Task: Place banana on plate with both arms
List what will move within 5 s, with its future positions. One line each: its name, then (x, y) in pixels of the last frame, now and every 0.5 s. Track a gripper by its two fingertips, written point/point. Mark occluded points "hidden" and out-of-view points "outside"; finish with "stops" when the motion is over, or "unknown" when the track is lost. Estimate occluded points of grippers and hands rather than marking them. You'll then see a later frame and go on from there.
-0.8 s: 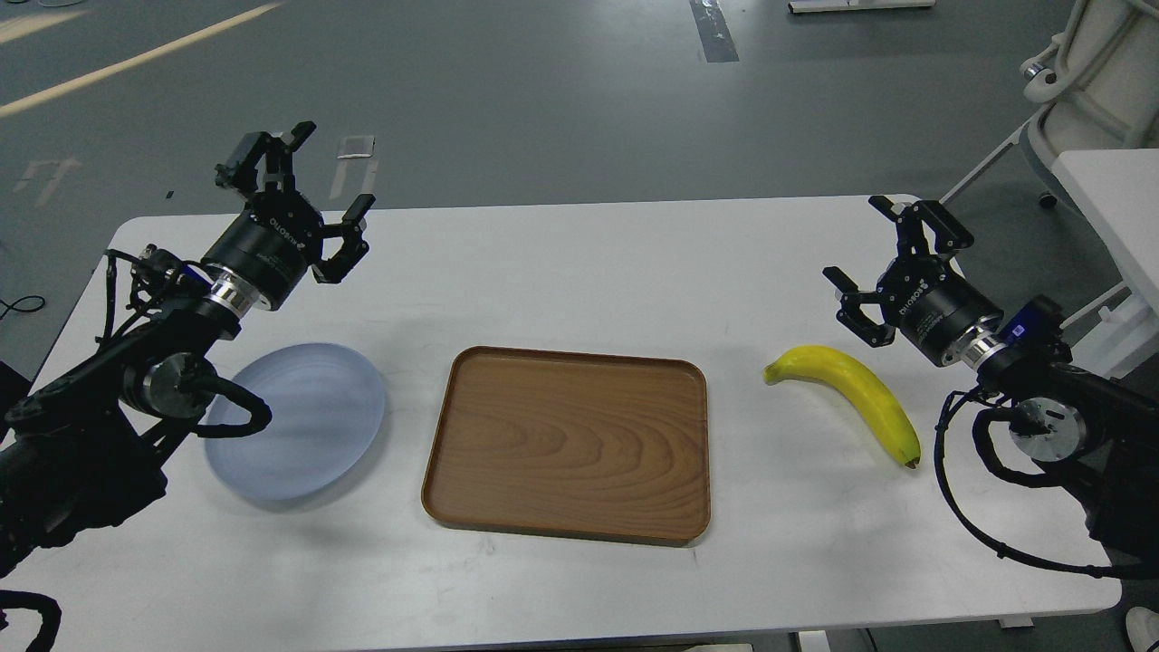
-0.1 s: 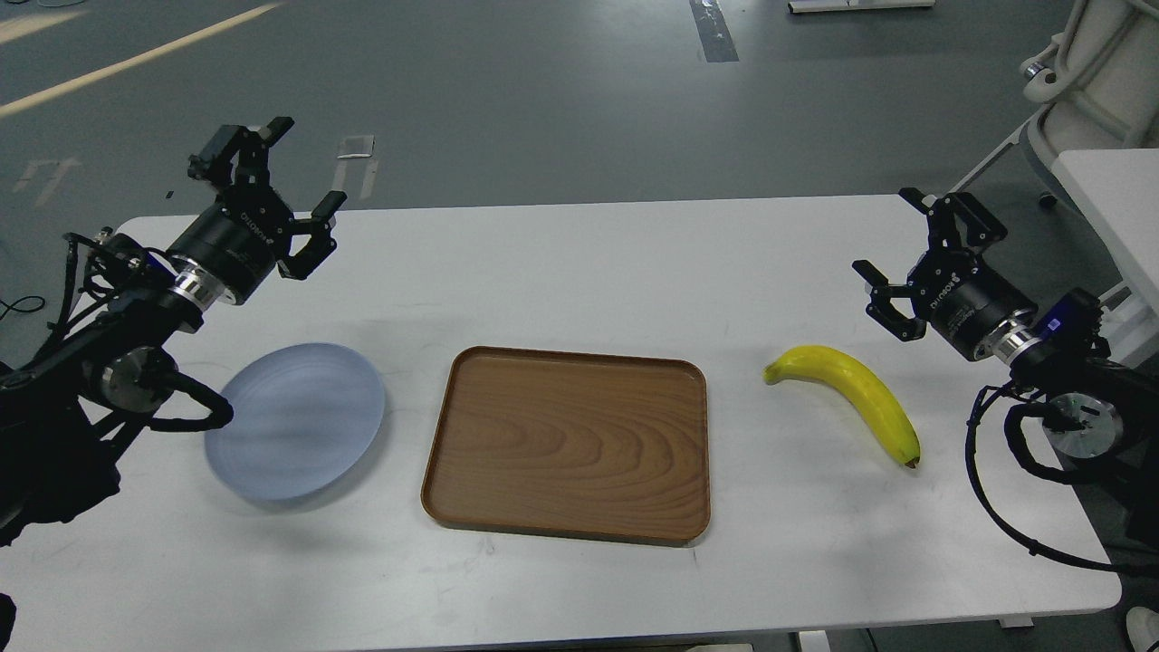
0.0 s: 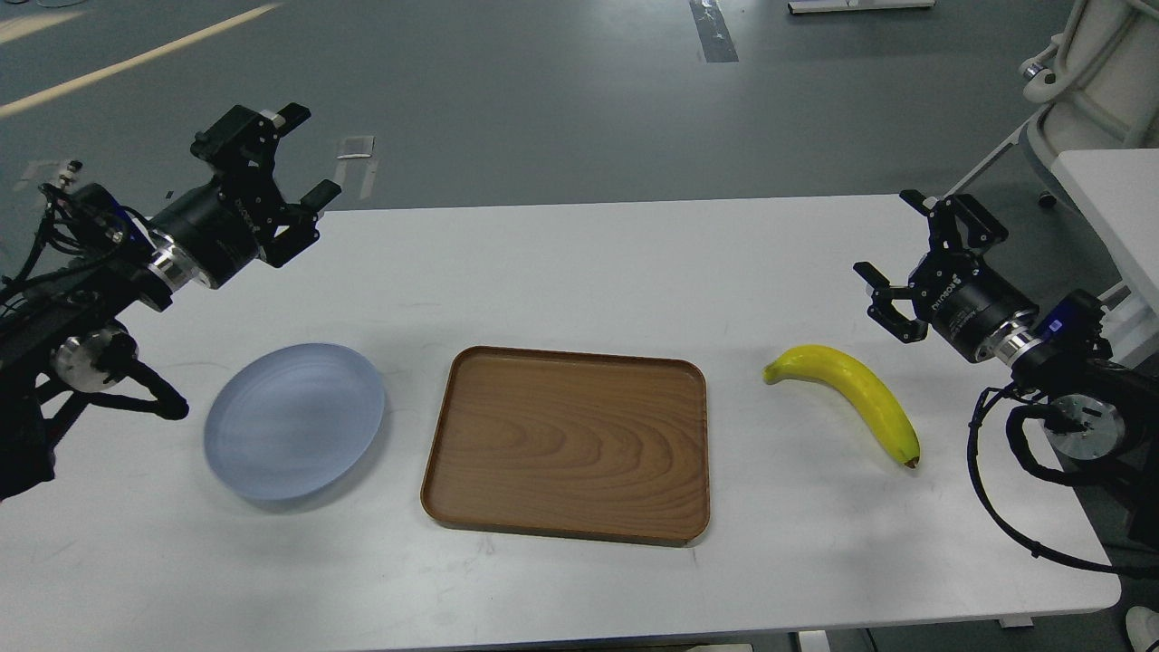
light blue plate: (295, 422) (295, 422) (295, 422) (289, 425) (300, 396) (423, 355) (572, 393) (618, 425) (623, 436) stops
robot's left gripper: (288, 102)/(322, 174) (327, 315)/(274, 305) (230, 393)/(172, 385) (206, 416)/(206, 416) (219, 398)/(219, 398) (352, 289)/(352, 289) (547, 335)/(547, 335) (566, 366)/(566, 366) (587, 370)/(539, 346) (406, 96)/(420, 165) (274, 135)/(323, 202)
robot's right gripper: (911, 195)/(864, 261) (908, 191)/(862, 258) (903, 192)/(857, 259) (902, 189)/(857, 256) (901, 189)/(856, 256) (909, 186)/(863, 253) (946, 182)/(899, 250) (964, 179)/(917, 248) (966, 178)/(918, 247) (982, 177)/(934, 246) (906, 234)/(936, 275)

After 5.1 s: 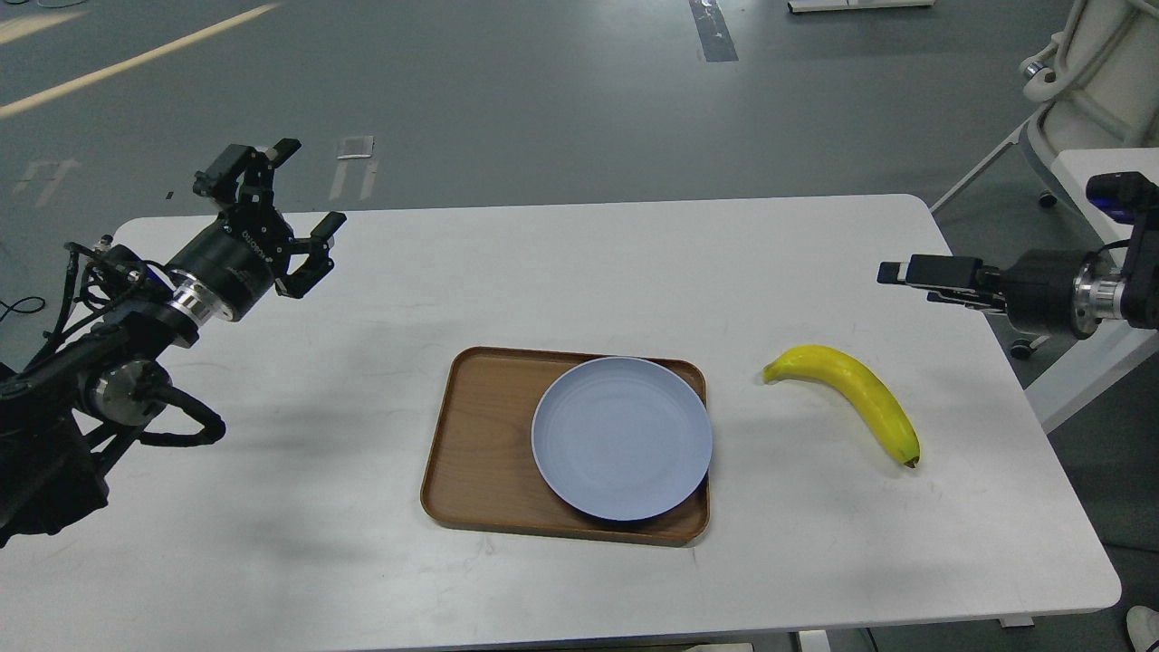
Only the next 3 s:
yellow banana: (855, 393) (855, 393) (846, 380) (803, 311) (654, 376) (640, 401) (636, 409)
robot's right gripper: (884, 271)/(928, 292) (849, 388)/(903, 367) (850, 402)/(850, 402) (806, 315)/(806, 315) (653, 384)/(653, 384) (623, 402)/(669, 368) (686, 168)/(717, 211)

